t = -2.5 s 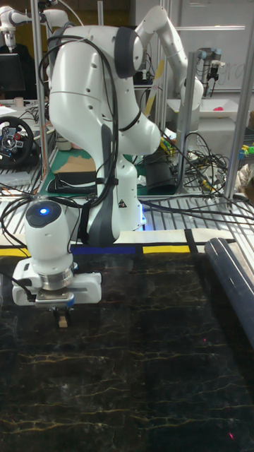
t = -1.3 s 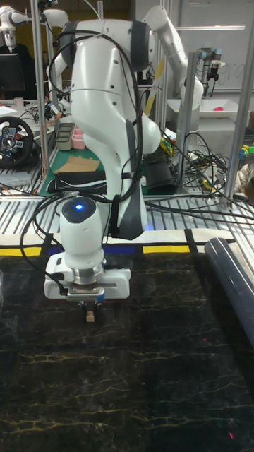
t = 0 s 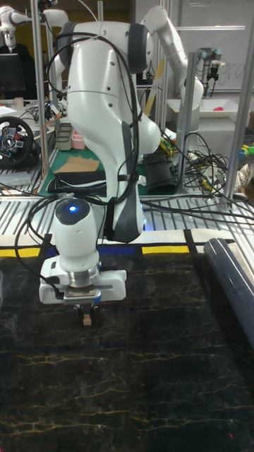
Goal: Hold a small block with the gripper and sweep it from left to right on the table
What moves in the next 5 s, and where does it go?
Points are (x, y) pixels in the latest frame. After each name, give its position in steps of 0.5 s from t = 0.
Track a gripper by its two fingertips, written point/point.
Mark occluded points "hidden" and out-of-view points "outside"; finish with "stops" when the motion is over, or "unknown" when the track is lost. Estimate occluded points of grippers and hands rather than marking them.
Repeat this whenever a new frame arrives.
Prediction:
small wooden block: (87, 320) (90, 319) (92, 318) (99, 314) (106, 311) (102, 312) (92, 316) (86, 318) (94, 315) (101, 313) (102, 312)
robot gripper: (82, 323)/(93, 322) (85, 321)/(96, 321) (87, 320)/(98, 320) (94, 316)/(105, 316) (101, 313)/(112, 313) (96, 315)/(107, 315) (87, 319)/(97, 318) (80, 321)/(91, 321) (89, 318)/(100, 317) (96, 315)/(107, 315) (97, 314)/(108, 314)

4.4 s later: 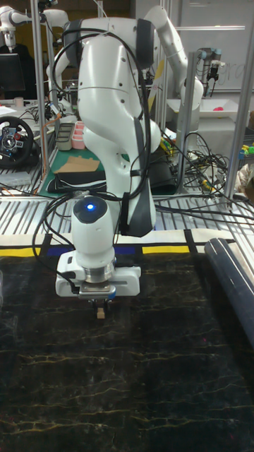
small wooden block: (101, 313) (102, 313) (103, 312) (103, 312) (106, 312) (110, 311) (114, 310) (115, 311) (119, 310) (126, 309) (133, 307)
robot gripper: (96, 315)/(106, 315) (97, 315)/(107, 314) (98, 314)/(108, 314) (98, 314)/(108, 314) (101, 314)/(112, 313) (105, 313)/(116, 313) (109, 313)/(120, 312) (110, 313)/(121, 313) (114, 313)/(125, 313) (121, 311)/(131, 311) (127, 310)/(138, 310)

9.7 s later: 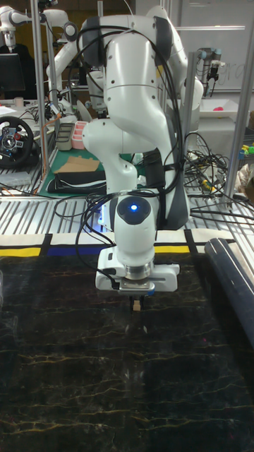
small wooden block: (137, 305) (137, 305) (137, 305) (132, 307) (127, 308) (122, 309) (130, 307) (138, 305) (144, 303) (147, 301) (149, 300)
robot gripper: (131, 308)/(142, 308) (131, 308)/(142, 308) (131, 308)/(142, 308) (127, 309)/(137, 309) (122, 310)/(133, 310) (117, 311)/(128, 311) (125, 309)/(136, 309) (133, 307)/(143, 307) (139, 304)/(149, 305) (141, 303)/(152, 303) (144, 302)/(154, 303)

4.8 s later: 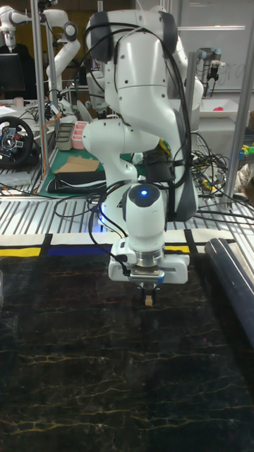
small wooden block: (148, 300) (149, 301) (150, 301) (154, 301) (162, 299) (168, 298) (172, 296) (174, 295) stops
robot gripper: (143, 302)/(154, 303) (144, 302)/(155, 303) (145, 303)/(156, 303) (149, 302)/(159, 302) (157, 301)/(168, 301) (163, 299)/(173, 299) (167, 298)/(177, 297) (169, 297)/(180, 296) (169, 296)/(179, 296) (168, 296)/(181, 296) (166, 296)/(182, 296)

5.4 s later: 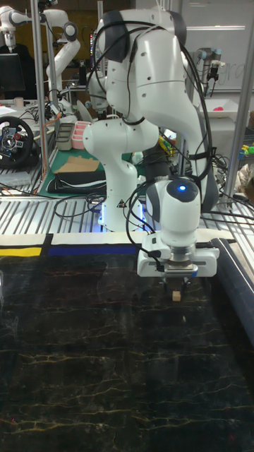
robot gripper: (166, 296)/(183, 296) (158, 296)/(191, 296) (158, 296)/(191, 296) (158, 296)/(191, 296) (158, 296)/(192, 296) (158, 295)/(192, 295) (154, 291)/(184, 290) (150, 285)/(173, 285) (146, 279)/(163, 279) (141, 274)/(153, 274) (137, 268)/(143, 268)

